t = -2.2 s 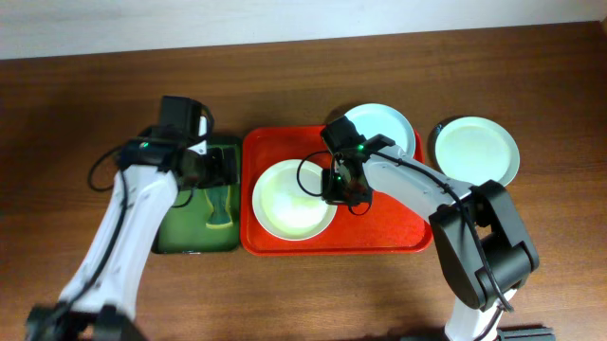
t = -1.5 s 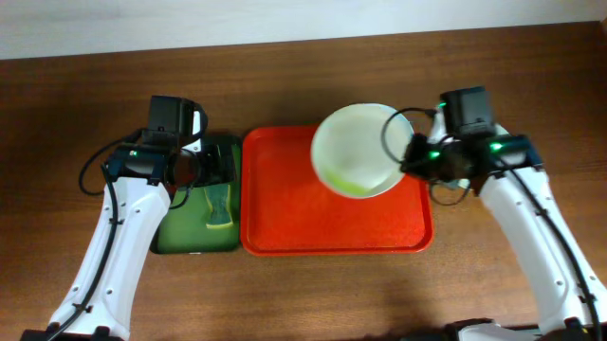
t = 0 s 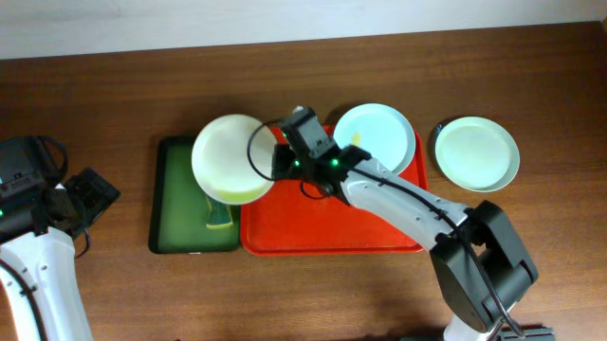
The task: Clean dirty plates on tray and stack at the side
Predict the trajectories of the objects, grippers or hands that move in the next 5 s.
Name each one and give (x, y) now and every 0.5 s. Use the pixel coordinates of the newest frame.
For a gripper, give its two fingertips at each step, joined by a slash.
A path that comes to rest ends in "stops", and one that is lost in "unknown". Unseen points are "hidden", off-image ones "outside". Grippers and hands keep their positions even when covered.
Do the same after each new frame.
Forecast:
white plate: (235, 159) (217, 141) (229, 141) (281, 163) (285, 164) (369, 156) (473, 146) (475, 148) stops
robot's right gripper: (280, 159)/(280, 159) (219, 114)/(219, 114) (244, 118)/(244, 118) (338, 142)/(362, 149) (323, 177)/(336, 181) (328, 183)/(328, 183) (518, 177)/(518, 177) (495, 160)/(519, 179) (430, 166)/(472, 178) stops

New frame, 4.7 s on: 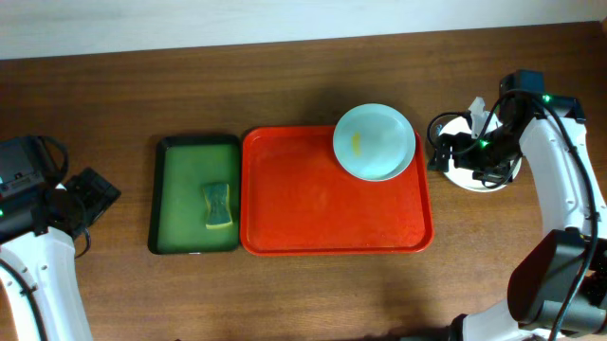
light blue plate: (374, 142) (374, 142) (374, 142) (374, 142) (374, 142) (374, 142) (374, 142) (374, 142) (374, 142) (373, 142) (336, 184)
robot's right gripper: (430, 167)/(472, 177) (430, 167)/(472, 177) (430, 167)/(472, 177) (430, 167)/(472, 177) (430, 167)/(472, 177) (430, 164)/(472, 174) (431, 155)/(472, 165) (431, 155)/(472, 165) (422, 140)/(457, 161) (405, 150)/(419, 154) (378, 194)/(378, 194)

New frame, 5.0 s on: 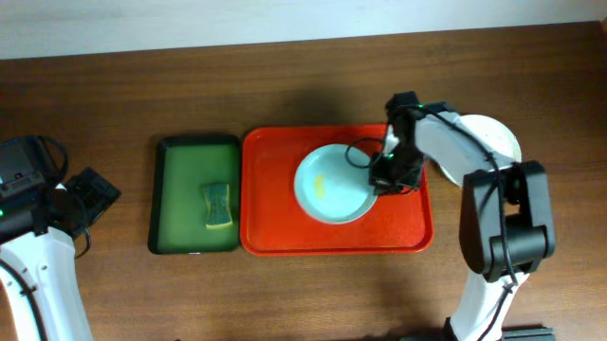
light blue plate: (336, 184) (325, 193) (322, 189) (325, 186) (325, 186) (325, 185) (322, 172) (308, 182) (300, 187) stops
green and yellow sponge: (218, 206) (218, 206) (218, 206) (218, 206) (218, 206) (209, 195) (197, 176) (208, 184) (265, 185) (271, 181) (266, 177)
robot's left gripper: (60, 236)/(102, 193) (60, 236)/(102, 193) (61, 232)/(102, 189) (181, 203)/(205, 197) (207, 206)/(224, 203) (214, 208)/(214, 208) (193, 173)/(193, 173) (206, 181)/(206, 181) (275, 180)/(275, 180) (293, 191)/(293, 191) (280, 185)/(280, 185)
robot's right gripper: (378, 194)/(378, 194) (366, 177)/(382, 181) (363, 184)/(364, 184) (365, 183)/(368, 183) (365, 183)/(368, 183) (366, 184)/(368, 184) (361, 178)/(364, 179) (351, 187)/(351, 187) (339, 191)/(339, 191) stops

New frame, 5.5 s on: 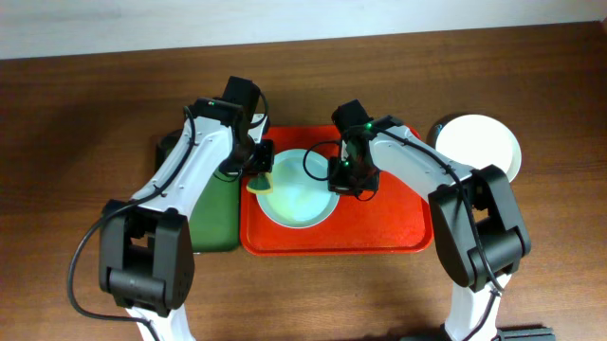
light blue plate: (298, 189) (298, 189) (298, 189) (299, 189) (300, 189) (309, 189) (309, 182) (306, 184) (249, 152) (208, 131) (293, 126)
green and yellow sponge: (260, 173) (252, 170) (237, 176) (218, 189) (199, 201) stops
robot's left gripper: (264, 173)/(264, 173) (297, 202)/(297, 202) (182, 183)/(182, 183) (167, 188)/(212, 175) (137, 170)/(191, 155) stops
robot's right gripper: (339, 192)/(339, 192) (339, 192)/(339, 193) (339, 193)/(339, 193) (330, 191)/(348, 194) (340, 192)/(341, 192) (354, 190)/(354, 190) (353, 181)/(354, 181) (346, 184)/(347, 184) (295, 153)/(295, 153) (257, 118)/(258, 118) (231, 83)/(231, 83)

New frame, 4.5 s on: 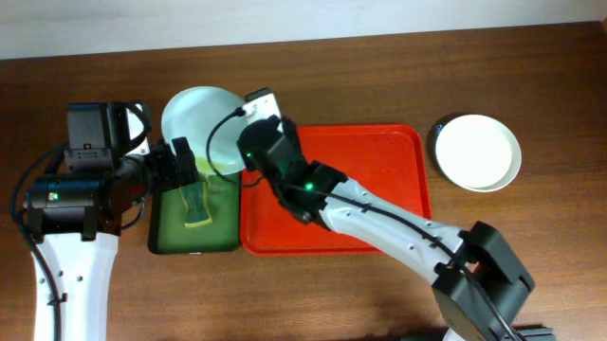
light blue plate: (208, 131) (293, 126) (379, 120) (433, 128) (465, 144) (478, 151) stops
robot's right gripper: (257, 118)/(258, 118) (231, 83)/(231, 83) (307, 119)/(307, 119) (536, 165)/(536, 166) (432, 153)/(450, 156) (417, 162)/(429, 161) (415, 170)/(422, 169) (408, 133)/(425, 132) (398, 117)/(439, 116) stops

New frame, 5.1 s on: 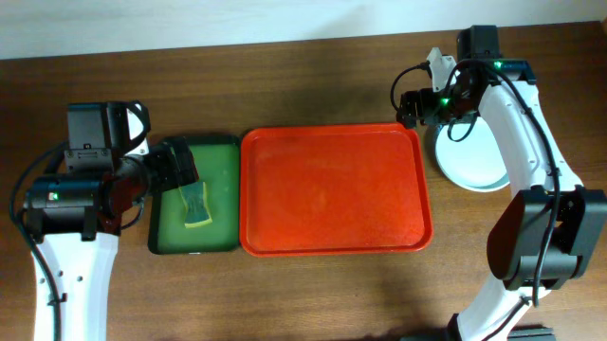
robot's left gripper: (136, 171)/(190, 155) (136, 171)/(190, 155) (136, 171)/(190, 155) (135, 170)/(190, 155) (135, 170)/(190, 155) (135, 170)/(190, 155) (109, 198)/(171, 182) (102, 299)/(167, 289) (132, 210)/(186, 208) (154, 223)/(202, 218) (154, 223)/(202, 218)
robot's right gripper: (398, 117)/(439, 116) (398, 117)/(439, 116) (353, 117)/(400, 90) (405, 206)/(468, 175) (390, 217)/(437, 196) stops

